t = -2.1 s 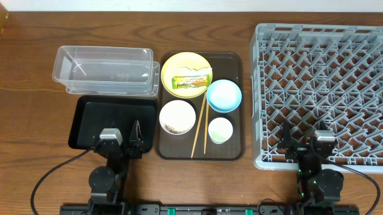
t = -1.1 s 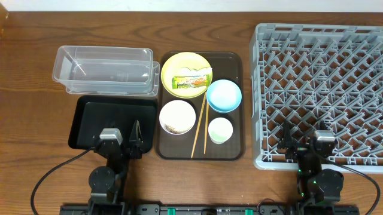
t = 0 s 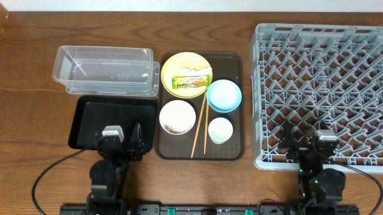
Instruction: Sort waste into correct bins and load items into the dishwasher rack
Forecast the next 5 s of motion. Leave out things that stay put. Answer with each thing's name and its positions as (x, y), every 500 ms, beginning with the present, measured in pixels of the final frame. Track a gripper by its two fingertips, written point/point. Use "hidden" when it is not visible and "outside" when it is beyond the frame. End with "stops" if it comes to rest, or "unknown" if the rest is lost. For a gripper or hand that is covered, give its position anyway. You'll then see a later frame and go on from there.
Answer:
crumpled white napkin: (196, 72) (196, 72) (196, 72) (196, 72) (196, 72) (197, 72) (197, 66) (194, 54) (143, 43) (130, 78) (130, 78)
robot's left gripper: (117, 126)/(137, 124) (117, 121)/(138, 117) (121, 107)/(143, 104) (143, 64)/(163, 70) (175, 56)/(192, 64) (179, 66)/(194, 74) (185, 72)/(188, 73) (186, 66)/(187, 66) (149, 57)/(150, 57) (124, 69)/(133, 62) (151, 62)/(167, 63)
robot's right gripper: (287, 121)/(320, 123) (292, 110)/(326, 114) (288, 106)/(320, 109) stops

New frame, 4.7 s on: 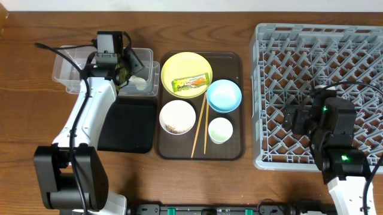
green and yellow snack wrapper: (190, 82) (190, 82) (190, 82) (191, 82) (191, 81) hidden hidden hidden hidden (118, 70) (118, 70)
robot's left gripper: (124, 69)/(135, 60) (167, 64)/(183, 72) (184, 76)/(196, 87) (183, 78)/(195, 89) (183, 82)/(191, 90) (187, 83)/(188, 84) (143, 50)/(143, 49) (115, 69)/(119, 59) (118, 68)/(126, 55) (168, 93)/(182, 88) (185, 113)/(196, 112)

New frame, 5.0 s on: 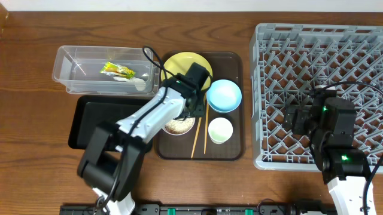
white bowl: (177, 118) (175, 116) (172, 113) (159, 110) (140, 109) (133, 110) (129, 108) (130, 109) (130, 110) (128, 105) (131, 100)
rice: (177, 122) (175, 121) (172, 118) (158, 115) (136, 117) (127, 122) (124, 124) stops
robot's left gripper: (185, 113)/(196, 112) (190, 116)/(193, 116) (188, 117)/(189, 117) (174, 105)/(175, 105) (148, 103)/(148, 103) (129, 97)/(128, 97) (123, 95)/(123, 95) (123, 95)/(123, 95) (123, 95)/(123, 94) (120, 90)/(120, 89) (130, 90)/(130, 89)

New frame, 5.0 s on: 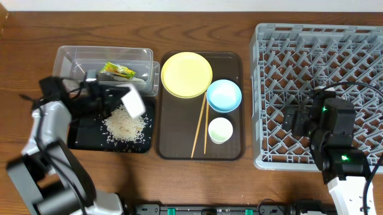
white bowl: (131, 100) (169, 110) (176, 115) (179, 116) hidden hidden (179, 116) stops
pale green-white cup: (220, 130) (220, 130) (220, 130) (220, 130) (219, 130) (216, 115) (213, 91) (217, 86) (224, 91) (226, 92) (227, 93)
robot's left gripper: (130, 90)/(130, 89) (182, 108)/(182, 108) (193, 117)/(196, 117) (191, 106)/(206, 108) (207, 121)/(217, 124) (208, 123)/(208, 124) (195, 78)/(196, 78) (210, 89)/(210, 89) (216, 95)/(216, 95) (219, 98)/(220, 98) (219, 98)/(219, 97)
robot's right gripper: (286, 108)/(319, 111) (286, 108)/(319, 111) (286, 108)/(319, 111) (286, 108)/(319, 111) (286, 108)/(319, 111) (287, 104)/(319, 108) (258, 97)/(281, 91) (228, 108)/(236, 93) (225, 104)/(232, 83) (222, 104)/(227, 86) (223, 102)/(226, 87)

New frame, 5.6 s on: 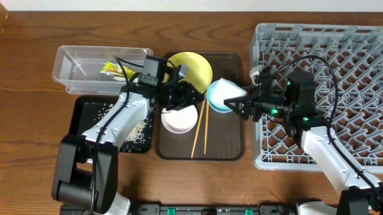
pale green-white cup: (229, 94) (272, 98) (306, 106) (316, 112) (309, 113) stops
robot's left gripper: (199, 101)/(205, 98) (165, 97)/(173, 94) (149, 102)/(160, 99) stops
robot's right gripper: (225, 101)/(233, 92) (256, 92)/(271, 89) (307, 112)/(326, 118) (309, 111)/(328, 117) (300, 112)/(317, 118) (296, 99)/(324, 109) (308, 111)/(308, 111) (308, 119)/(308, 119) (306, 123)/(306, 123) (313, 113)/(313, 113) (320, 108)/(320, 108)

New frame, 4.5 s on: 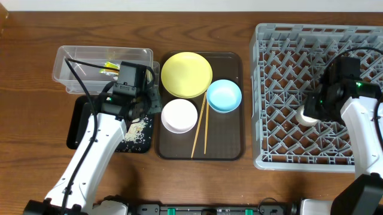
light blue bowl: (224, 96) (224, 96) (224, 96) (224, 96) (224, 96) (225, 95) (226, 95) (223, 96) (237, 74) (273, 44) (295, 29)
robot's left gripper: (147, 103)/(159, 100) (147, 103)/(159, 100) (140, 112)/(155, 108) (123, 118)/(140, 111) stops
robot's right gripper: (313, 113)/(313, 113) (320, 108)/(320, 108) (282, 67)/(298, 68) (232, 74)/(242, 68) (228, 88)/(233, 85) (233, 92)/(237, 89) (231, 75)/(240, 70) (235, 90)/(236, 89) (251, 67)/(251, 67) (314, 16)/(314, 16) (307, 27)/(307, 27)

